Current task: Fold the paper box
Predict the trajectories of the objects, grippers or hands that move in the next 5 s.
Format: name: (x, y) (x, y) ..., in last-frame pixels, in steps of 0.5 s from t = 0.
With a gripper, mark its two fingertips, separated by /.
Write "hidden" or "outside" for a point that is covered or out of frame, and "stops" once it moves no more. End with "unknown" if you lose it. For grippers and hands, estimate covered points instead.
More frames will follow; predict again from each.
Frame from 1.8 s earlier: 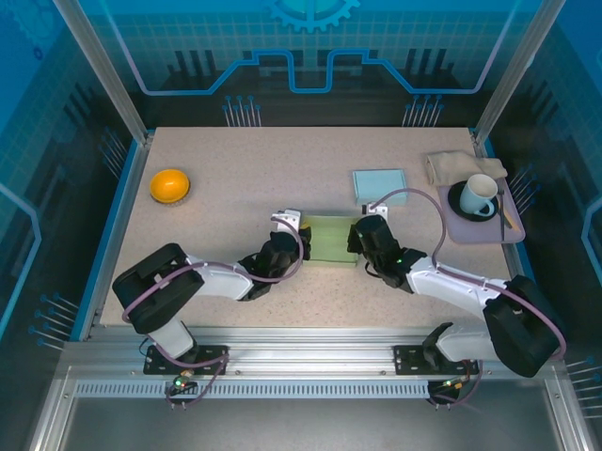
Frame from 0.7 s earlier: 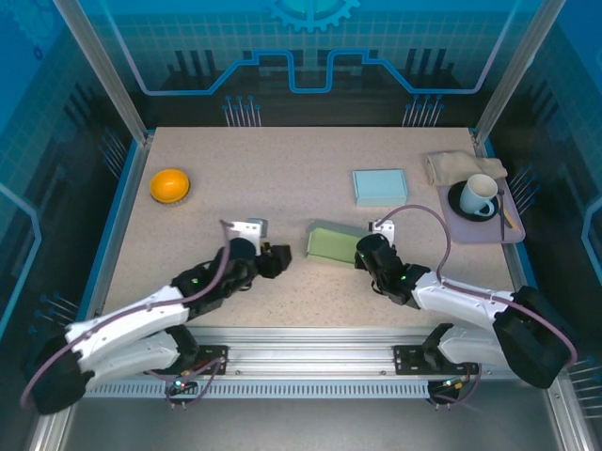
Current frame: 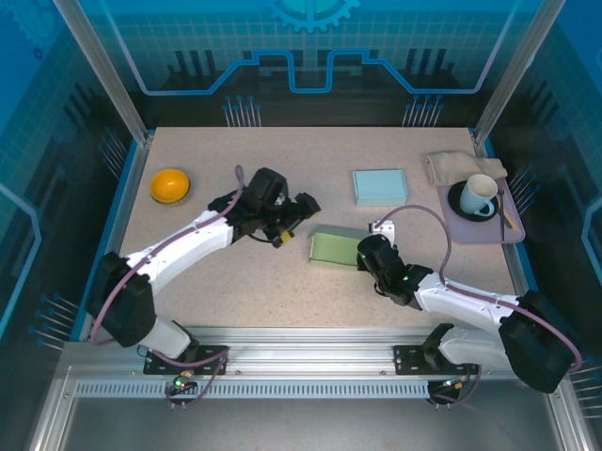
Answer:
green paper box: (338, 247) (337, 248) (336, 247) (333, 254) (333, 257) (332, 259) (332, 262) (329, 259) (323, 258) stops
robot's left gripper: (293, 234)/(316, 213) (304, 237)/(328, 220) (325, 241)/(349, 223) (310, 255)/(336, 242) (301, 262)/(329, 250) (299, 263)/(327, 252) (295, 264)/(323, 253) (290, 264)/(319, 253) (288, 272)/(316, 254) (291, 278)/(317, 257) (294, 278)/(318, 256)
robot's right gripper: (368, 244)/(371, 244) (366, 243)/(369, 243) (366, 243)/(369, 243) (363, 249)/(365, 249) (362, 255)/(376, 254) (351, 233)/(373, 229) (346, 255)/(366, 252) (343, 257)/(364, 258) (342, 262)/(362, 266) (340, 266)/(359, 269) (339, 265)/(359, 268)

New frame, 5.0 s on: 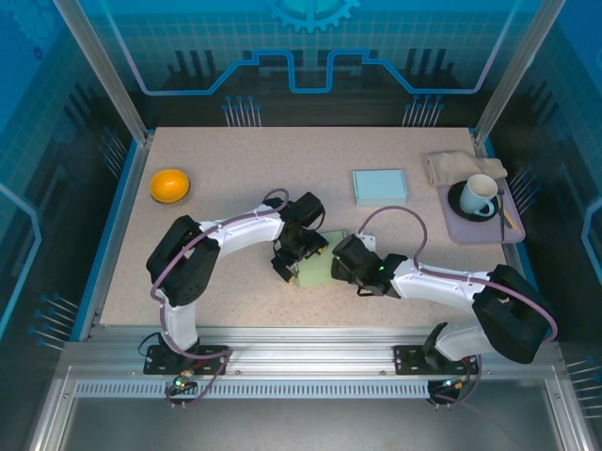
robot's right gripper: (339, 265)/(358, 268) (338, 265)/(357, 268) (338, 265)/(358, 268) (341, 257)/(361, 256) (344, 265)/(361, 265) (347, 264)/(358, 264) (347, 270)/(359, 270) (350, 273)/(358, 274) (349, 274)/(366, 274) (346, 271)/(362, 272) (345, 273)/(359, 274)

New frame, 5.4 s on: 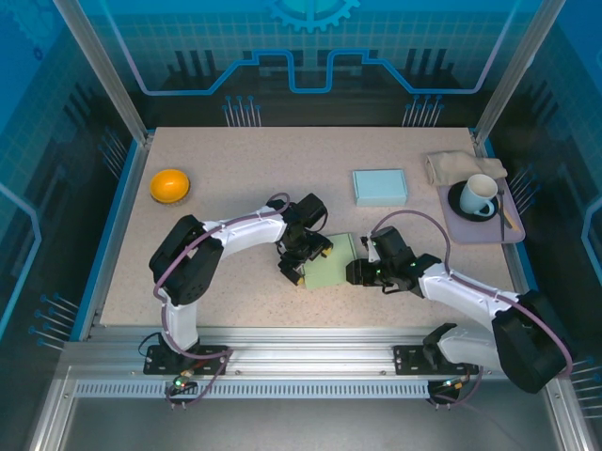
robot's left gripper: (301, 281)/(323, 258) (301, 281)/(323, 258) (301, 280)/(323, 258) (301, 280)/(323, 258) (301, 281)/(323, 258) (301, 280)/(323, 258) (301, 279)/(323, 257) (302, 278)/(323, 256) (300, 274)/(323, 253) (298, 246)/(328, 233) (310, 222)/(330, 222)
robot's right gripper: (348, 274)/(360, 274) (349, 274)/(360, 274) (350, 274)/(359, 273) (351, 274)/(358, 273) (356, 278)/(363, 278) (356, 277)/(361, 277) (355, 272)/(359, 272) (350, 265)/(353, 266) (349, 262)/(353, 263) (361, 254)/(365, 255) (355, 252)/(356, 253)

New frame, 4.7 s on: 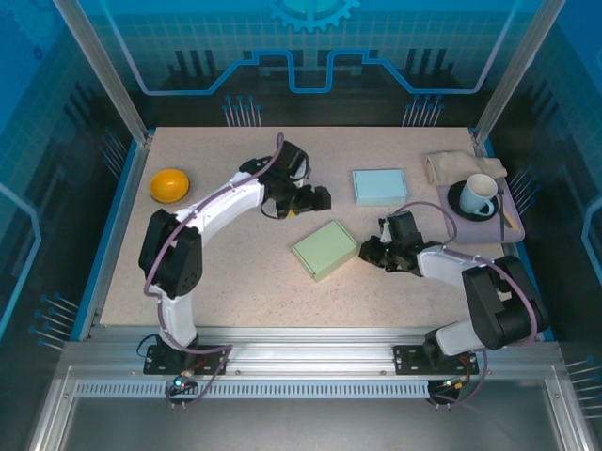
green paper box: (325, 250) (322, 251) (319, 246) (322, 245) (322, 245) (316, 240) (313, 238) (312, 241) (313, 237) (311, 217) (310, 198)
robot's left gripper: (299, 214)/(326, 209) (320, 229)/(339, 229) (321, 226)/(339, 225) (291, 215)/(313, 209) (292, 248)/(313, 243) (291, 249)/(312, 243) (282, 239)/(306, 232) (268, 249)/(292, 238) (289, 253)/(307, 242) (286, 209)/(300, 200) (286, 188)/(303, 180)
robot's right gripper: (361, 253)/(363, 254) (351, 249)/(352, 250) (347, 245)/(348, 246) (363, 249)/(365, 250) (342, 277)/(344, 277) (320, 267)/(321, 267) (313, 265)/(317, 268) (335, 231)/(354, 230) (329, 232)/(345, 228) (328, 208)/(338, 208) (322, 194)/(337, 195)

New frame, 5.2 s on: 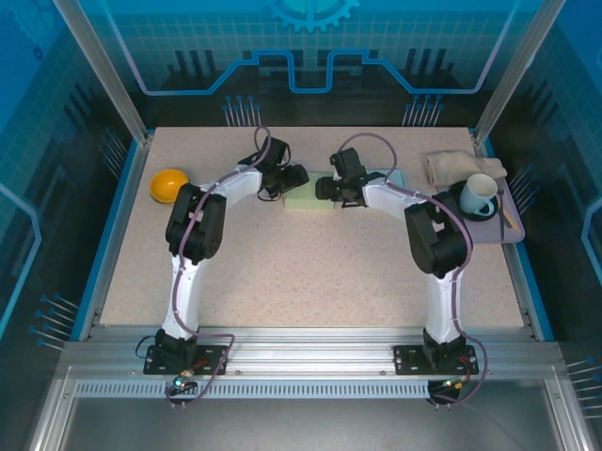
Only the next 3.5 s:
robot's left gripper: (284, 189)/(303, 181) (224, 169)/(255, 160) (182, 241)/(216, 235) (196, 216)/(227, 214) (197, 211)/(228, 210) stops
robot's right gripper: (321, 190)/(336, 191) (350, 185)/(383, 181) (405, 243)/(439, 242) (388, 225)/(419, 220) (386, 208)/(417, 202) stops

